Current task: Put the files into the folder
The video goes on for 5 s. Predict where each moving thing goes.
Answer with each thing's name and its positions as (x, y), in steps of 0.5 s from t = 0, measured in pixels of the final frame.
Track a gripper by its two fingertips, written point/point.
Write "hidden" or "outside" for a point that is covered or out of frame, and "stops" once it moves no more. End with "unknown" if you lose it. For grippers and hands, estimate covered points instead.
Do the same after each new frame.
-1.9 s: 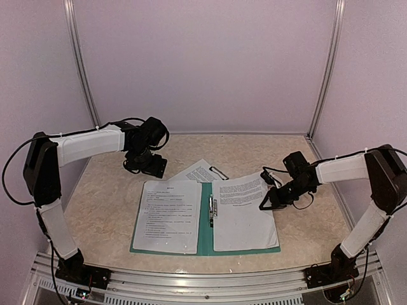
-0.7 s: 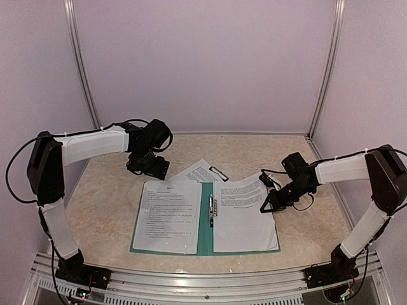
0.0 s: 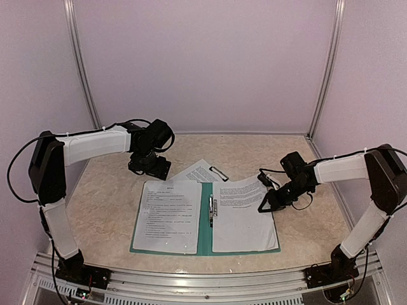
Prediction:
robot's left gripper: (141, 170)/(164, 176) (141, 169)/(164, 176) (155, 173)/(177, 177) (188, 179)/(208, 179) (196, 180)/(215, 178) (203, 185)/(217, 181) (203, 192)/(212, 189) (206, 194)/(212, 192) (209, 196)/(213, 194) stops
robot's right gripper: (259, 211)/(261, 210) (256, 204)/(268, 202) (251, 199)/(266, 191) (234, 211)/(243, 204) (235, 217)/(243, 210) stops

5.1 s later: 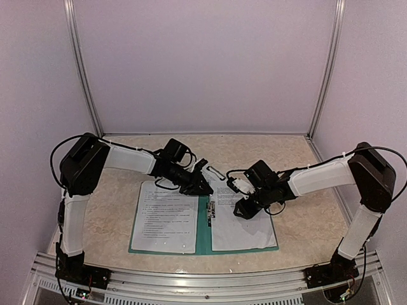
robot's left gripper: (211, 194)/(212, 193) (213, 196)/(214, 195) (214, 204)/(216, 203) (216, 211)/(221, 210) (209, 199)/(219, 199) (203, 194)/(215, 194) (202, 193)/(214, 191) stops
robot's right gripper: (234, 214)/(241, 209) (234, 214)/(241, 209) (234, 214)/(240, 209) (234, 214)/(240, 209) (232, 216)/(241, 209) (230, 211)/(241, 202) (245, 199)/(260, 192) (250, 192)/(266, 187) (242, 189)/(258, 185) (241, 189)/(256, 185) (241, 173)/(256, 169)

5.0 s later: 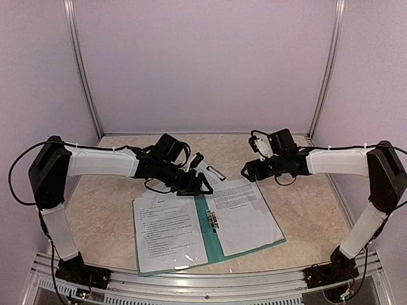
robot's left gripper: (199, 193)/(212, 192) (196, 192)/(207, 189) (206, 195)/(213, 193) (196, 195)/(201, 198) (198, 185)/(201, 191) (203, 203)/(203, 209) (202, 207)/(204, 213) (203, 206)/(204, 214) (206, 204)/(205, 213) (208, 207)/(207, 214) (207, 211)/(206, 216)
robot's right gripper: (241, 173)/(256, 169) (226, 200)/(234, 195) (224, 212)/(229, 207) (223, 213)/(227, 209) (222, 211)/(227, 206) (225, 216)/(229, 212) (225, 218)/(229, 214) (224, 219)/(229, 215) (227, 222)/(231, 219) stops

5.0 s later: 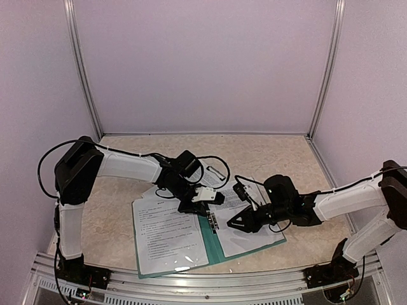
robot's right gripper: (228, 223)/(232, 220) (228, 223)/(232, 220) (226, 223)/(230, 221) (227, 223)/(231, 221) (227, 223)/(232, 221) (228, 223)/(233, 221) (228, 223)/(232, 221) (228, 223)/(233, 221) (224, 223)/(230, 222) (219, 221)/(225, 221) (217, 220)/(222, 221)

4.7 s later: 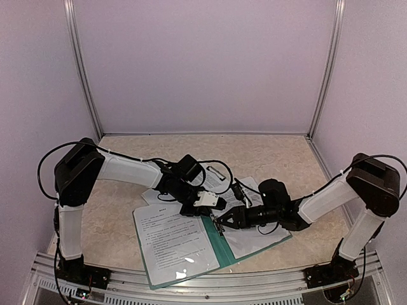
robot's right gripper: (218, 220)/(223, 221) (215, 218)/(220, 219) (214, 219)/(218, 220) (215, 221)/(217, 222) (217, 225)/(219, 225) (219, 228)/(220, 228) (220, 231)/(221, 231) (221, 231)/(221, 231) (219, 228)/(219, 228) (220, 229)/(220, 229) (222, 225)/(226, 224)

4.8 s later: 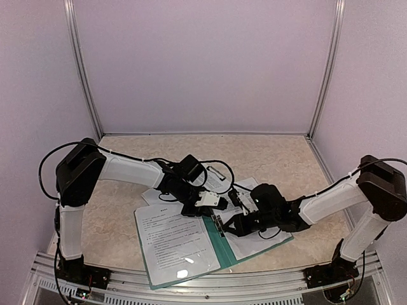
white printed sheet: (247, 217) (247, 217) (247, 217) (247, 217) (247, 217) (247, 217) (247, 217) (246, 217) (244, 215) (242, 213) (240, 212)
robot's right gripper: (223, 228)/(225, 228) (219, 225)/(227, 223) (217, 222)/(224, 221) (213, 218)/(220, 217) (214, 219)/(218, 218) (216, 222)/(218, 221) (219, 225)/(221, 225) (220, 230)/(222, 230) stops

